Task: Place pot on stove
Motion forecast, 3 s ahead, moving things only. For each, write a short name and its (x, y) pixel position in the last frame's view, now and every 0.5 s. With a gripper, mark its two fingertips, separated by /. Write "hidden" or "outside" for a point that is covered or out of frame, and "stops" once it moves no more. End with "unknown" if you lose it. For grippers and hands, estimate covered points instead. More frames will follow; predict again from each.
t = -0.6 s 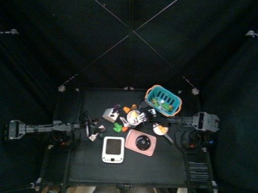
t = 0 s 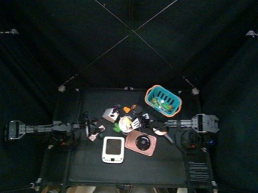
small silver pot: (126, 124) (119, 135) (114, 145) (113, 147) stops
white slotted spatula: (133, 122) (125, 132) (119, 141) (118, 144) stops
robot's right gripper: (130, 122)/(131, 121) (122, 135)/(122, 134) (116, 139)/(117, 139) (116, 141)/(117, 140) (115, 142)/(118, 139) stops

